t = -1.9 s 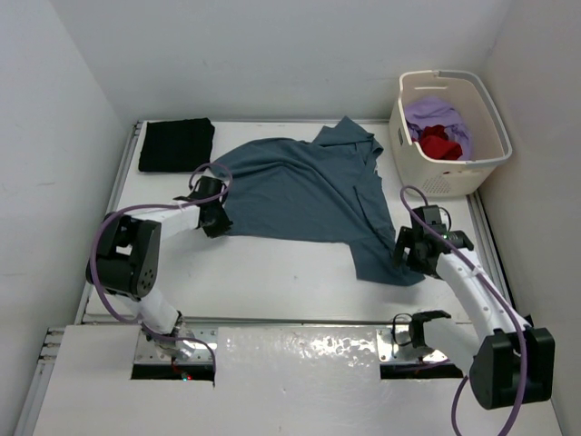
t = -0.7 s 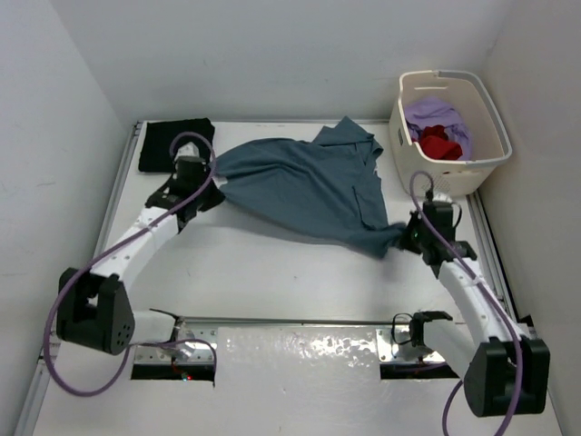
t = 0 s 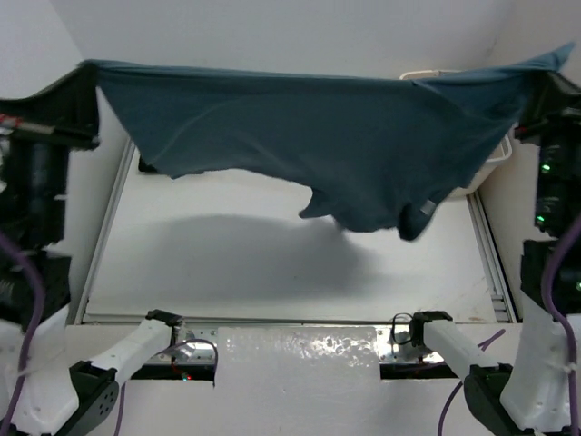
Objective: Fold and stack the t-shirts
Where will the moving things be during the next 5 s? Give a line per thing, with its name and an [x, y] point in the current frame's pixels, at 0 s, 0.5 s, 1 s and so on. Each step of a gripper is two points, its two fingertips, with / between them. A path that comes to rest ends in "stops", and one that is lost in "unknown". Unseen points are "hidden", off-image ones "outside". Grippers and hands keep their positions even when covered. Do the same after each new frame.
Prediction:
blue-gray t-shirt: [325, 136] [295, 210] [297, 250] [304, 275] [304, 274] [304, 270] [303, 246] [302, 221] stops
robot's left gripper: [91, 60]/[92, 60] [25, 83]/[26, 83] [184, 141]/[186, 140] [190, 172]/[218, 157] [209, 200]/[237, 187] [217, 199]/[243, 186] [216, 170]/[240, 158] [217, 147]/[240, 136] [211, 122]/[237, 112] [172, 206]/[200, 185] [179, 282]/[201, 259]
robot's right gripper: [548, 66]/[550, 66] outside [402, 130]/[406, 130] [351, 158]/[379, 154] [344, 192]/[371, 192] [344, 198]/[372, 198] [342, 168]/[368, 169] [339, 148]/[364, 149] [340, 139]/[366, 134] [341, 220]/[370, 206] [352, 280]/[381, 264]

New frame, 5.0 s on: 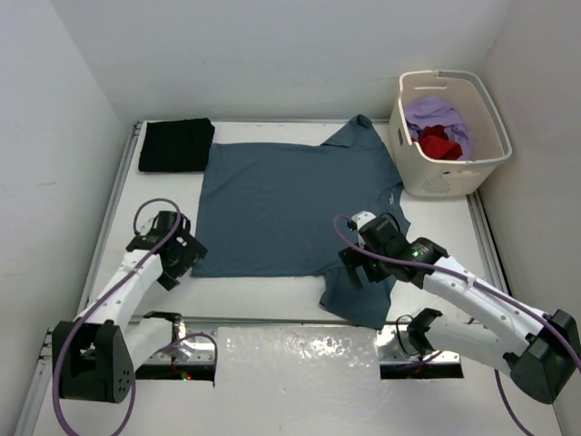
blue-gray t-shirt: [303, 216] [303, 216] [303, 216] [303, 217] [303, 215] [304, 203] [304, 194] [303, 189] [303, 186] stops
robot's left gripper: [179, 282]/[201, 259] [192, 277]/[200, 268] [196, 272]/[197, 270] [195, 270]/[196, 269] [196, 263]/[197, 262] [197, 236]/[198, 235] [196, 213]/[197, 212] [197, 206]/[198, 205] [198, 194]/[199, 193] [193, 198]/[209, 181] [185, 194]/[208, 172]
robot's right gripper: [352, 280]/[381, 264] [359, 297]/[388, 281] [356, 320]/[379, 299] [363, 320]/[375, 308] [368, 299]/[368, 298] [365, 252]/[366, 252] [370, 217]/[371, 217] [378, 195]/[379, 195] [381, 179]/[382, 179] [367, 174]/[377, 170] [356, 183]/[384, 172]

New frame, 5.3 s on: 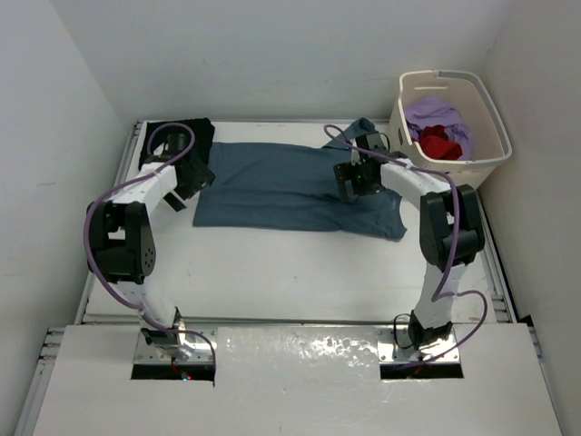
blue-gray t-shirt: [302, 183] [302, 183] [302, 182] [302, 182] [302, 184] [299, 202] [297, 220] [294, 238] stops
robot's left gripper: [185, 206]/[208, 185] [185, 212]/[209, 191] [185, 212]/[208, 192] [186, 212]/[210, 191] [215, 207]/[239, 189] [214, 222]/[237, 204] [196, 280]/[221, 258] [170, 205]/[195, 183] [169, 206]/[188, 190] [184, 203]/[190, 198] [188, 200]/[189, 199]
robot's right gripper: [343, 199]/[371, 192] [328, 204]/[355, 199] [315, 176]/[340, 173] [318, 162]/[344, 156] [348, 212]/[378, 211] [355, 231]/[383, 233] [361, 273]/[391, 275] [340, 190]/[370, 189] [322, 168]/[350, 170] [321, 164]/[347, 167] [327, 157]/[341, 159]

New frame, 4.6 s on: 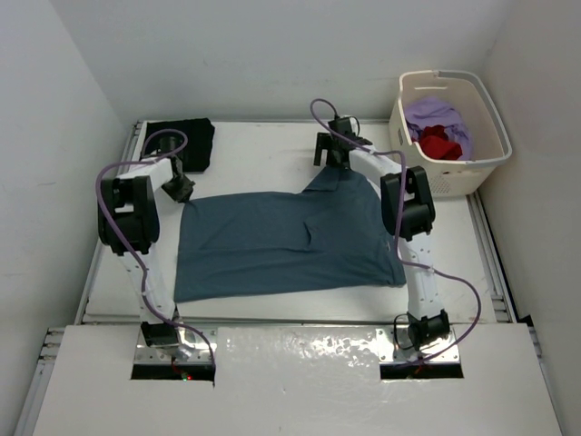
blue-gray t-shirt: [294, 238] [294, 236] [294, 236] [294, 237] [293, 247] [293, 251] [292, 253] [292, 253] [288, 241] [280, 218] [286, 213]
robot's left gripper: [186, 201]/[188, 200] [188, 202]/[189, 201] [188, 201]/[189, 200] [185, 200]/[186, 199] [185, 214]/[186, 213] [182, 227]/[183, 226] [176, 247]/[187, 238] [174, 237]/[199, 216] [203, 247]/[228, 228] [215, 242]/[240, 223] [251, 258]/[275, 237]
robot's right gripper: [320, 162]/[347, 164] [330, 158]/[341, 159] [334, 153]/[335, 153] [353, 161]/[354, 161] [381, 195]/[381, 195] [383, 235]/[384, 235] [375, 257]/[387, 260] [363, 236]/[396, 239] [353, 251]/[384, 253] [326, 193]/[354, 193] [312, 158]/[336, 155]

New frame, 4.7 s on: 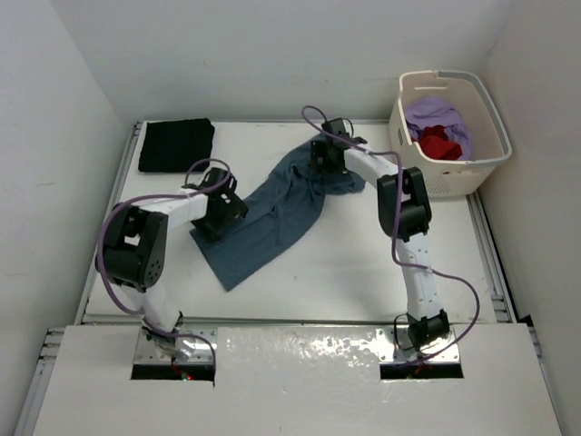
blue-gray t-shirt: [277, 210] [291, 214] [306, 218] [321, 222] [321, 223] [321, 223] [321, 223] [322, 222] [324, 215] [325, 200] [324, 189]
robot's left gripper: [222, 239]/[245, 218] [270, 269]/[294, 249] [305, 284]/[331, 269] [295, 287]/[327, 282] [270, 251]/[303, 244] [258, 295]/[288, 292] [271, 303]/[283, 302] [278, 306]/[280, 306] [287, 300]/[288, 300] [308, 240]/[309, 240] [309, 193]/[310, 192]
robot's right gripper: [318, 173]/[345, 172] [310, 156]/[332, 152] [319, 156]/[341, 150] [321, 147]/[342, 138] [346, 142]/[377, 135] [347, 275]/[376, 273] [337, 310]/[361, 312] [342, 311]/[356, 312] [351, 302]/[352, 302] [354, 255]/[355, 255] [361, 209]/[362, 209]

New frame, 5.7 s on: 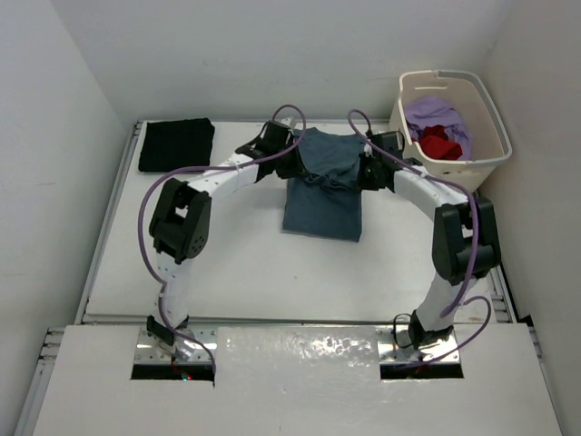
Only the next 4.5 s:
blue-gray t-shirt: [324, 185] [324, 185] [324, 184] [324, 184] [324, 184] [324, 184] [324, 184] [324, 184] [319, 193] [316, 203]
robot's left gripper: [306, 174]/[307, 173] [297, 179]/[303, 178] [277, 181]/[304, 174] [257, 203]/[286, 195] [253, 207]/[281, 198] [266, 218]/[292, 213] [279, 230]/[290, 229] [288, 230]/[289, 230] [285, 236]/[287, 236] [282, 253]/[283, 253]
robot's right gripper: [358, 185]/[358, 185] [351, 187]/[359, 188] [340, 180]/[368, 183] [311, 192]/[336, 193] [309, 154]/[335, 155] [340, 186]/[370, 185] [344, 236]/[372, 239] [343, 235]/[361, 239] [351, 239]/[352, 239] [356, 255]/[357, 255]

